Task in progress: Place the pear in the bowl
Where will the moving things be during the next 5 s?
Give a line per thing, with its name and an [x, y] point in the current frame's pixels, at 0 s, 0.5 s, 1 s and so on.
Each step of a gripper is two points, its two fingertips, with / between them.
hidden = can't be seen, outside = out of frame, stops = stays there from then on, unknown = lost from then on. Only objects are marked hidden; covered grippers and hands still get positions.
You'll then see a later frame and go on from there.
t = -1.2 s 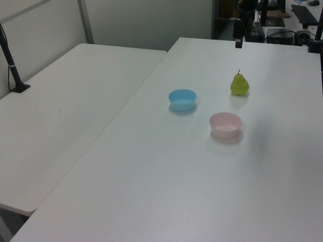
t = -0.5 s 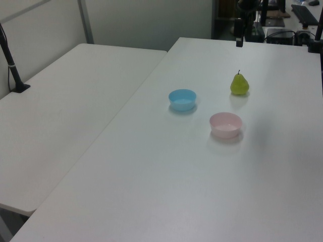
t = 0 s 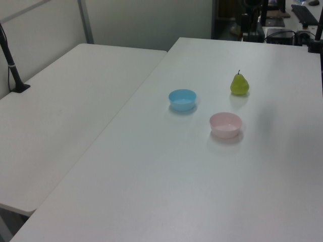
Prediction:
green pear: [240, 85] [240, 85] [240, 85] [240, 85] [240, 84] [239, 81] [243, 62] [236, 67] [231, 87] [228, 105] [224, 120]
gripper: [253, 31]/[246, 41] [249, 42]/[243, 52] [245, 66]/[240, 76] [244, 77]/[240, 88] [242, 81]/[238, 90] [241, 79]/[238, 87] [246, 59]/[243, 66] [238, 63]/[235, 71] [234, 85]/[231, 94] [230, 105]/[227, 114] [226, 117]/[224, 127]

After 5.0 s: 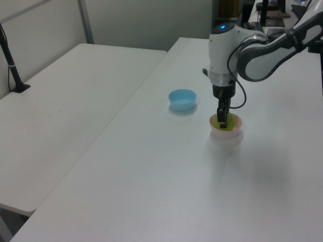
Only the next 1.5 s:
gripper: [226, 117]/[224, 127] [225, 109]/[221, 124] [234, 68]/[226, 80] [243, 39]/[233, 49]

